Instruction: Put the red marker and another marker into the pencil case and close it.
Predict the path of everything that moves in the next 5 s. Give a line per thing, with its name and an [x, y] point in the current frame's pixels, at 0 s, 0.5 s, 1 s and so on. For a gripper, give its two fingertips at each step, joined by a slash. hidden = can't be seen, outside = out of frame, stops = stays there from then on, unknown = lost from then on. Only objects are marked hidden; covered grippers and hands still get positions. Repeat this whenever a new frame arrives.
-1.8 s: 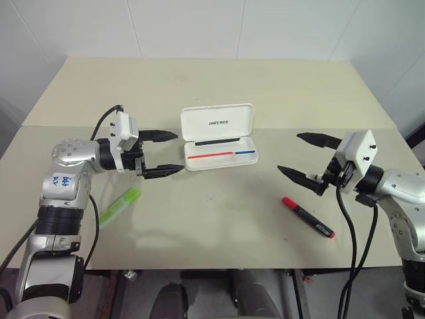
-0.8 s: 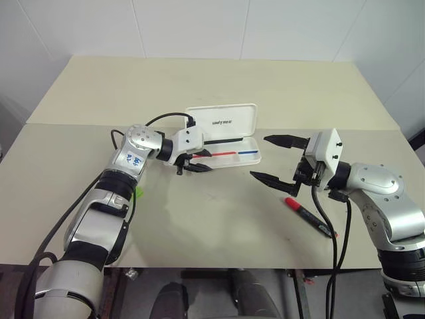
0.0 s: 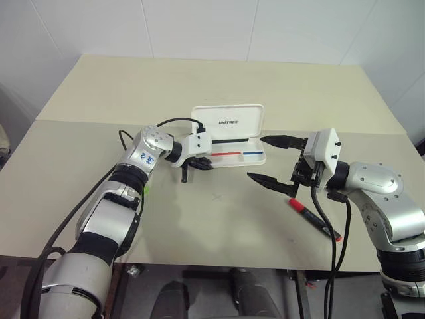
white pencil case: [228, 136] [226, 141] [231, 163] [229, 170] [228, 172] [228, 172] [228, 172] [223, 172] stops
black marker with red cap: [315, 219] [314, 219] [312, 218] [312, 218] [312, 218] [312, 218] [312, 218] [308, 205] [272, 185] [231, 178] [223, 179]
green highlighter: [129, 202] [126, 203] [125, 203] hidden hidden [123, 204] [123, 204] [118, 206] stops
left gripper: [212, 163]/[214, 168] [205, 170]/[206, 175] [206, 191]/[207, 197] [207, 197]/[207, 208] [210, 198]/[208, 216] [204, 160]/[202, 194] [186, 153]/[182, 191] [173, 156]/[169, 194] [165, 164]/[161, 202] [162, 169]/[160, 206] [163, 169]/[161, 207]
right gripper: [260, 139]/[247, 173] [267, 146]/[254, 178] [278, 152]/[264, 184] [278, 153]/[264, 185] [275, 153]/[262, 185] [301, 185]/[289, 211] [309, 205]/[301, 219] [304, 199]/[300, 207] [268, 180]/[266, 188] [228, 174]/[227, 182] [220, 168]/[218, 187]

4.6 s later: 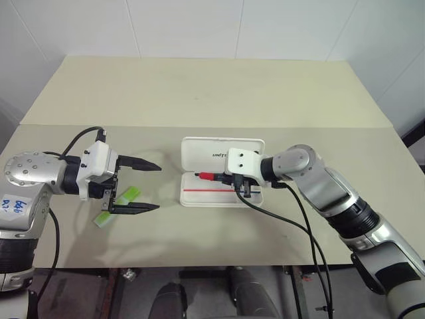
green highlighter: [117, 207] [117, 207] [118, 206] [118, 206] [118, 206] [125, 198] [162, 183] [204, 185] [213, 190] [217, 197] [218, 198]
left gripper: [162, 169]/[160, 207] [163, 169]/[161, 207] [140, 169]/[145, 201] [112, 196]/[128, 220] [106, 207]/[117, 220] [111, 200]/[120, 211] [150, 181]/[152, 196] [191, 181]/[191, 195] [201, 185]/[200, 198] [205, 184]/[203, 201] [210, 176]/[206, 202]
right gripper: [222, 175]/[221, 182] [220, 167]/[218, 189] [222, 159]/[221, 195] [240, 140]/[235, 177] [243, 137]/[236, 174] [247, 138]/[239, 175] [247, 149]/[245, 193] [269, 157]/[260, 194] [278, 159]/[264, 192] [279, 158]/[263, 191] [282, 156]/[265, 187]

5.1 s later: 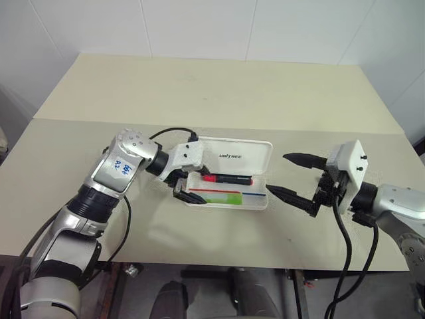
small eraser in dark sleeve: hidden hidden hidden [316, 181] [284, 190] [251, 199] stops
left gripper: [211, 174]/[207, 202] [206, 160]/[202, 192] [198, 146]/[195, 182] [193, 136]/[191, 173] [194, 142]/[191, 179] [195, 148]/[192, 185] [193, 149]/[189, 186] [191, 148]/[189, 185] [176, 152]/[176, 169] [177, 126]/[177, 129] [193, 134]/[190, 138]
right gripper: [282, 156]/[266, 185] [297, 162]/[284, 182] [306, 172]/[301, 185] [309, 179]/[311, 185] [281, 187]/[281, 194] [252, 195]/[250, 203] [246, 185]/[246, 204] [251, 164]/[247, 194] [264, 140]/[256, 178] [266, 134]/[256, 171] [262, 131]/[250, 167]

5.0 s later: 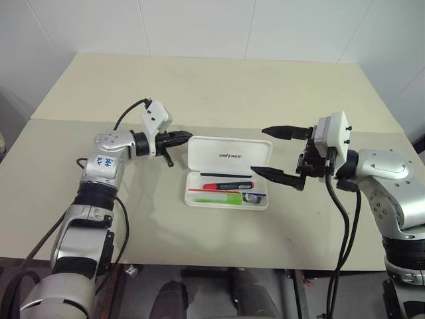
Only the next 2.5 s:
white pencil case: [228, 173] [229, 185] [229, 190] stops
left gripper: [193, 134]/[190, 138] [209, 155]/[209, 158] [217, 196]/[217, 198] [214, 191]/[215, 197] [179, 161]/[185, 183] [157, 144]/[167, 174]
right gripper: [262, 131]/[250, 167] [257, 135]/[249, 175] [257, 135]/[248, 173] [260, 137]/[249, 174] [278, 145]/[267, 180] [289, 150]/[278, 183]

